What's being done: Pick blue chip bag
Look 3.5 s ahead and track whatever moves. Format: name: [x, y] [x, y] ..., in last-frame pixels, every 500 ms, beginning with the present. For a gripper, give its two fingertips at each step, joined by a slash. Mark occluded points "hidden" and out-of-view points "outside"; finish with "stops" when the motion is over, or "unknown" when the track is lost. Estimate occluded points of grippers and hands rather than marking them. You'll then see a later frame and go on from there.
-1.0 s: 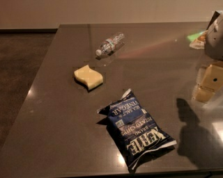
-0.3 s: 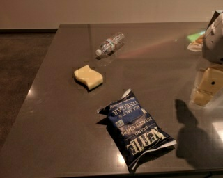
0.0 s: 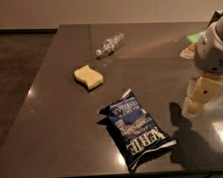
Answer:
blue chip bag: [135, 128] [135, 128] [135, 128] [135, 128] [135, 123] [135, 115] [135, 108] [143, 95]
robot gripper: [181, 55]/[187, 115] [166, 70]/[172, 129] [153, 82]/[160, 139] [144, 90]/[151, 146] [140, 94]/[146, 140] [138, 96]/[142, 127] [136, 98]/[139, 113] [144, 86]/[147, 101]

